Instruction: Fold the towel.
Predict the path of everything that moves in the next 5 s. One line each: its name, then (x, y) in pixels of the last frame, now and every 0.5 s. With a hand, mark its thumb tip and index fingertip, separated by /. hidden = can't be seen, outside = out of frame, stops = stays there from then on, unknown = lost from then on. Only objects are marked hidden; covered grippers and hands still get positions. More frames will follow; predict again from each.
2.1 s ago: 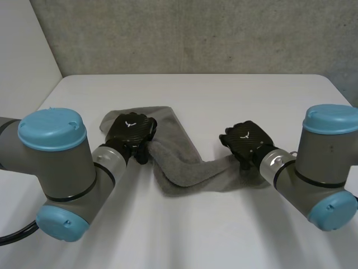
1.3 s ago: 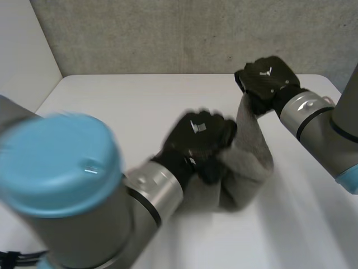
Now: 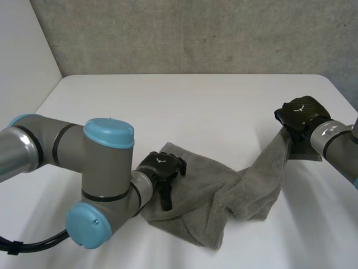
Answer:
left hand: (167, 208)/(183, 174) (170, 211)/(184, 187) (164, 178)/(174, 151) (169, 171)/(181, 141) (177, 172)/(190, 146) (175, 170)/(186, 150) (170, 158)/(177, 146) (169, 168)/(177, 149) (170, 166)/(177, 147) (168, 164)/(175, 145) (168, 167)/(174, 150)
right hand: (293, 138)/(282, 124) (291, 141)/(281, 128) (287, 141)/(277, 127) (283, 145)/(273, 130) (281, 150)/(271, 136) (280, 152)/(270, 138) (280, 153)/(270, 139) (278, 154)/(268, 140) (276, 155)/(266, 141) stops

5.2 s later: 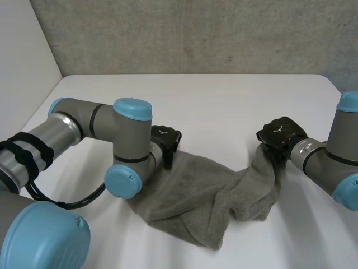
gray towel: (210, 192) (209, 194) (206, 59) (199, 100) (194, 135) (196, 141) (198, 142) (193, 128) (188, 114) (182, 100) (182, 71)
left hand: (168, 168)/(173, 152) (164, 165)/(167, 156) (134, 20)/(140, 3) (124, 86)/(129, 70) (114, 147)/(120, 129) (108, 180)/(119, 153) (114, 179)/(128, 150) (95, 141)/(106, 114) (76, 103)/(85, 78) (56, 64)/(63, 42) (72, 47)/(78, 29)
right hand: (275, 157)/(265, 143) (275, 157)/(264, 143) (294, 4)/(282, 0) (276, 94)/(262, 83) (264, 168)/(245, 150) (278, 184)/(250, 152) (290, 194)/(267, 146) (305, 151)/(285, 112) (320, 108)/(302, 77) (335, 66)/(319, 42) (303, 47)/(290, 26)

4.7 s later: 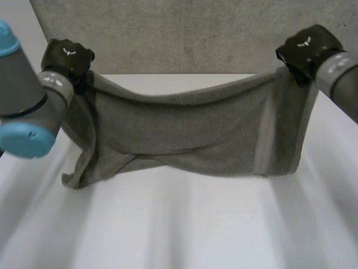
gray towel: (188, 129) (178, 32) (177, 142) (193, 151) (192, 151) (192, 150) (191, 149) (193, 149) (195, 150) stops
left hand: (82, 90)/(88, 72) (65, 18)/(72, 0) (81, 150)/(86, 129) (82, 175)/(93, 156) (87, 162)/(99, 137) (92, 149)/(105, 118) (97, 136)/(111, 100) (94, 150)/(106, 120) (91, 163)/(102, 141) (88, 176)/(99, 155) (89, 172)/(105, 128)
right hand: (299, 81)/(285, 64) (306, 24)/(294, 0) (293, 145)/(278, 126) (327, 140)/(309, 121) (314, 134)/(297, 110) (301, 129)/(285, 99) (288, 123)/(272, 89) (298, 136)/(285, 108) (309, 150)/(297, 128) (326, 159)/(315, 142) (340, 156)/(327, 136)

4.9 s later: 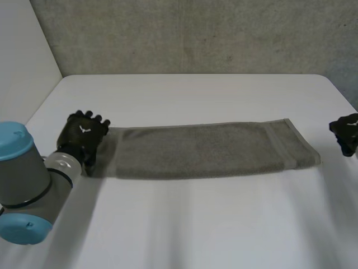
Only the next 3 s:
gray towel: (197, 150) (197, 150) (204, 151) (227, 153) (200, 153) (196, 156) (197, 156)
left hand: (89, 173)/(106, 129) (88, 166)/(100, 122) (89, 169)/(100, 124) (90, 163)/(101, 117) (98, 141)/(107, 92) (106, 146)/(116, 99) (112, 152)/(123, 106)
right hand: (347, 154)/(335, 135) (313, 163)/(299, 138) (320, 164)/(311, 148) (324, 148)/(319, 131) (194, 142)/(177, 123) (221, 160)/(197, 130) (259, 177)/(244, 157)

